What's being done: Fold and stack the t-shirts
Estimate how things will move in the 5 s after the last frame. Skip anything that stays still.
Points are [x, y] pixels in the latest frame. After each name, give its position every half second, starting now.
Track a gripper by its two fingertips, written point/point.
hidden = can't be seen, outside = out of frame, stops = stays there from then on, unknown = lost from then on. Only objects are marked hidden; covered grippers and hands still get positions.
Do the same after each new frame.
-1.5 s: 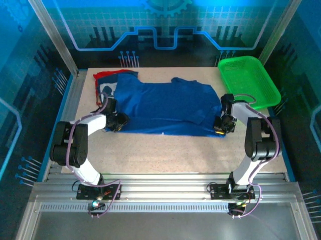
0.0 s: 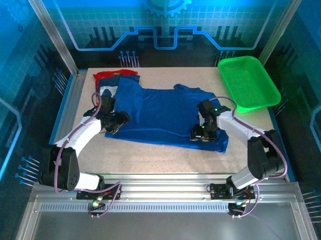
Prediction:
blue t-shirt: [167, 116] [167, 116] [167, 116] [167, 116] [167, 116] [167, 115] [167, 116] [168, 118] [169, 128] stops
folded navy t-shirt with cartoon print: [117, 91] [117, 91] [117, 91] [117, 91] [117, 91] [117, 91] [117, 91] [118, 92] [119, 100] stops
robot's left gripper: [118, 128]/[128, 120] [119, 126]/[129, 119] [119, 125]/[128, 118] [119, 127]/[128, 120] [119, 128]/[129, 121] [119, 130]/[129, 123] [124, 123]/[132, 117] [125, 129]/[129, 126] [124, 145]/[129, 142] [116, 137]/[126, 129] [99, 103]/[108, 95]
robot's right gripper: [194, 139]/[202, 140] [193, 139]/[200, 139] [194, 138]/[200, 137] [195, 133]/[195, 133] [190, 122]/[190, 122] [182, 117]/[189, 114] [202, 124]/[210, 125] [210, 139]/[214, 140] [218, 150]/[223, 151] [217, 146]/[225, 147] [202, 124]/[219, 127]

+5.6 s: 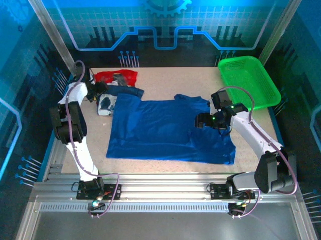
folded navy t-shirt with cartoon print: [119, 101] [120, 101] [121, 100] [114, 83] [114, 89] [113, 89] [113, 89] [112, 89] [112, 89] [106, 89] [100, 90]
folded red t-shirt: [115, 86] [115, 86] [115, 86] [115, 86] [115, 86] [115, 86] [115, 86] [115, 86] [115, 86] [110, 87] [103, 87]
robot's left gripper: [97, 97]/[106, 90] [103, 98]/[111, 94] [108, 94]/[109, 93] [106, 75]/[107, 75] [100, 84]/[101, 83] [92, 84]/[93, 83] [99, 83]/[101, 81] [89, 91]/[97, 80] [94, 74]/[105, 66] [118, 88]/[123, 86] [108, 89]/[113, 86]
robot's right gripper: [198, 124]/[214, 126] [197, 121]/[213, 122] [197, 121]/[212, 122] [196, 121]/[212, 122] [195, 119]/[211, 120] [193, 119]/[209, 120] [193, 120]/[208, 120] [193, 121]/[209, 122] [193, 119]/[209, 119] [190, 116]/[206, 115] [188, 111]/[204, 110]

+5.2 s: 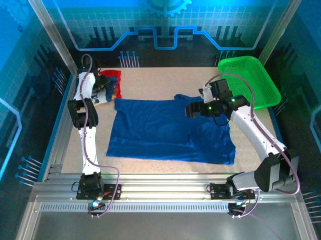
robot's left gripper: [101, 89]/[106, 86] [99, 85]/[110, 78] [109, 92]/[118, 87] [113, 99]/[121, 95] [115, 104]/[122, 100] [121, 101]/[121, 101] [127, 102]/[127, 102] [130, 104]/[130, 104] [129, 107]/[129, 107] [129, 120]/[129, 120] [130, 121]/[130, 121]
robot's right gripper: [188, 112]/[204, 111] [189, 112]/[205, 112] [191, 106]/[207, 108] [194, 107]/[209, 109] [195, 106]/[210, 109] [198, 98]/[213, 101] [198, 96]/[211, 98] [203, 100]/[204, 100] [203, 103]/[203, 103] [199, 128]/[204, 129] [211, 101]/[221, 105]

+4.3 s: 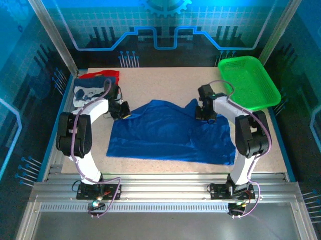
robot's left gripper: [129, 115]/[129, 115] [129, 122]/[129, 122] [130, 121]/[130, 121] [133, 124]/[133, 124] [133, 124]/[134, 124] [134, 124]/[134, 124] [134, 125]/[134, 125] [134, 125]/[134, 125] [134, 125]/[134, 125] [134, 124]/[134, 124] [133, 106]/[133, 106]
robot's right gripper: [201, 118]/[201, 118] [202, 113]/[213, 116] [205, 110]/[211, 114] [202, 120]/[208, 123] [200, 122]/[205, 125] [201, 118]/[207, 120] [199, 124]/[205, 127] [201, 125]/[206, 127] [202, 122]/[204, 123] [205, 117]/[205, 117] [213, 86]/[213, 86]

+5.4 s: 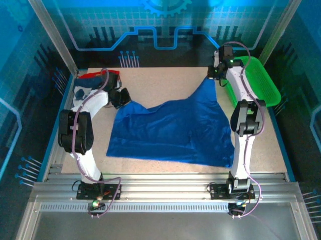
blue t-shirt: [175, 128] [174, 127] [174, 125] [173, 128] [173, 135] [173, 139] stops
robot's left gripper: [129, 101]/[129, 101] [122, 96]/[122, 96] [122, 94]/[122, 94] [120, 100]/[120, 100] [116, 112]/[116, 112] [113, 117]/[113, 117] [114, 130]/[114, 130] [108, 131]/[114, 127] [125, 113]/[135, 108] [130, 132]/[136, 128] [126, 136]/[134, 130]
robot's right gripper: [211, 76]/[211, 76] [211, 74]/[211, 74] [212, 75]/[212, 75] [217, 93]/[217, 93] [224, 116]/[224, 116] [225, 129]/[225, 129] [224, 140]/[224, 140] [221, 148]/[230, 152] [208, 126]/[220, 131] [198, 124]/[207, 126] [196, 127]/[200, 128]

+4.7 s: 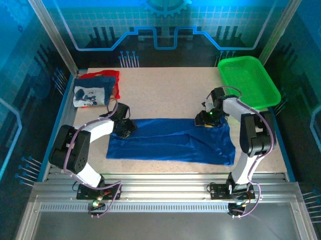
blue t-shirt: [172, 140] [171, 141] [171, 142] [171, 142] [170, 140] [160, 124] [165, 120] [173, 120] [176, 118] stops
robot's left gripper: [129, 133]/[135, 129] [126, 131]/[133, 125] [125, 120]/[133, 114] [126, 119]/[135, 113] [128, 129]/[132, 128] [121, 131]/[127, 128] [132, 137]/[138, 133] [164, 142]/[169, 138] [148, 149]/[155, 144] [146, 157]/[153, 153] [149, 157]/[154, 154]
robot's right gripper: [197, 124]/[205, 126] [197, 130]/[198, 130] [189, 146]/[191, 146] [197, 132]/[206, 134] [201, 138]/[209, 140] [187, 106]/[194, 109] [169, 70]/[173, 77] [191, 91]/[201, 96] [191, 152]/[203, 156] [190, 158]/[200, 163] [189, 161]/[198, 166]

